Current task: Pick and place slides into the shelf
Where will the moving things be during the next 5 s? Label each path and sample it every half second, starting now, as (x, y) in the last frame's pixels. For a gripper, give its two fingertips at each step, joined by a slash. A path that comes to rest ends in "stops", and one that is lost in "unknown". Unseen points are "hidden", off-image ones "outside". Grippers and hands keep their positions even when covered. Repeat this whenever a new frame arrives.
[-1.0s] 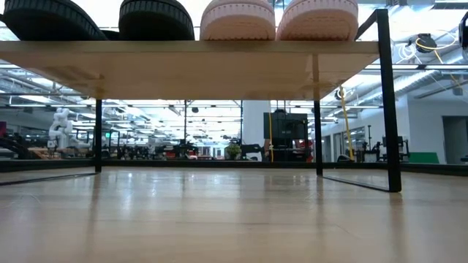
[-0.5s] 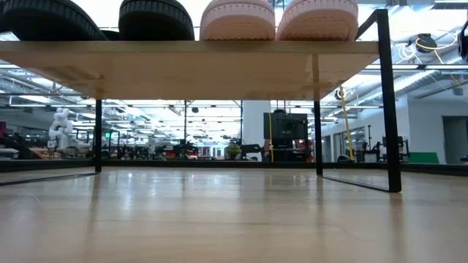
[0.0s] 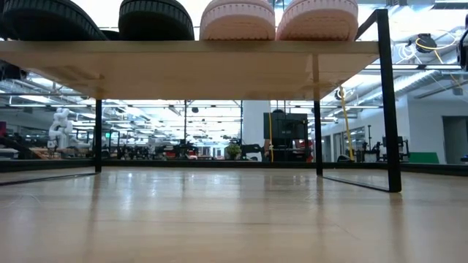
left gripper: (57, 15)/(51, 4) (99, 15)/(94, 2) (104, 28)/(97, 14) (92, 32)/(85, 20) (85, 35)/(78, 23) (85, 36)/(77, 23) (85, 38)/(77, 18) (88, 37)/(84, 14) (90, 37)/(91, 10) (90, 37)/(92, 8) (85, 39)/(83, 9)
right gripper: outside outside (412, 7)/(417, 9) (412, 27)/(418, 29) (402, 40)/(411, 50) (374, 24)/(389, 63) (360, 13)/(371, 64) (362, 11)/(364, 55) (364, 9)/(358, 47) (365, 6)/(354, 42) (365, 3)/(353, 42)

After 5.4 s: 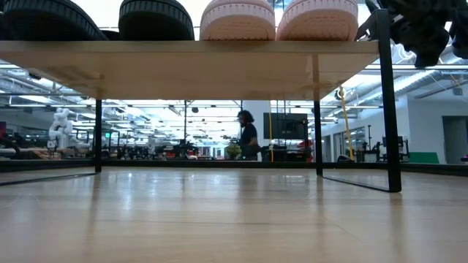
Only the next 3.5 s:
left gripper: (82, 40)/(77, 9) (84, 51)/(82, 16) (76, 62)/(65, 34) (73, 62)/(62, 42) stops
right gripper: (366, 1)/(353, 42) (367, 8)/(353, 44) (371, 13)/(354, 45) (370, 29)/(355, 44) stops

